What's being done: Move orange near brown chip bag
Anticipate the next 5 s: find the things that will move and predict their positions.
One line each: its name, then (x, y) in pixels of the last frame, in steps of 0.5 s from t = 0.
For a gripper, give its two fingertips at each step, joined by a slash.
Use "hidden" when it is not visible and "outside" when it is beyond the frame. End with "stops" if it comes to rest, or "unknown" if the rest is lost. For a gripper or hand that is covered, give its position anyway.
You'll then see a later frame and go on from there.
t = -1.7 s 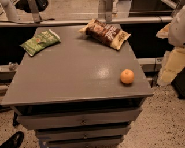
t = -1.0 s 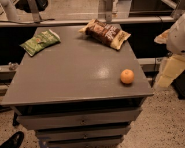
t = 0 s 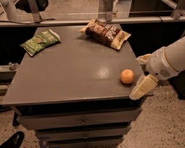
orange: (127, 76) (127, 76) (127, 76) (128, 75) (129, 72) (130, 68) (132, 61) (130, 57) (126, 50) (122, 46) (116, 43)
robot gripper: (132, 98)/(137, 59) (128, 95)/(136, 60) (126, 88)/(133, 64) (125, 82)/(131, 69) (126, 79)/(131, 67) (127, 75)/(132, 64) (129, 69)/(134, 57) (126, 64)/(132, 53) (122, 57)/(128, 47) (117, 51)/(124, 42) (112, 49)/(118, 40)

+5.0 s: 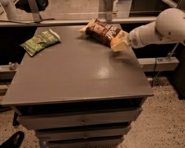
orange: (116, 43) (110, 41) (106, 41) (104, 42) (106, 42) (107, 42) stops
robot gripper: (112, 49)/(118, 40) (106, 46)/(113, 38) (102, 47)/(108, 38) (100, 48)/(106, 40) (102, 48)/(108, 40) (103, 48)/(110, 40) (104, 48)/(110, 40) (104, 48)/(110, 40) (104, 48)/(110, 40) (107, 47)/(116, 32) (110, 44)/(124, 27)

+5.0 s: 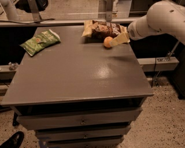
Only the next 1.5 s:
robot gripper: (110, 44)/(124, 27) (115, 43)/(135, 28) (122, 46)/(143, 29) (131, 51)/(149, 31)

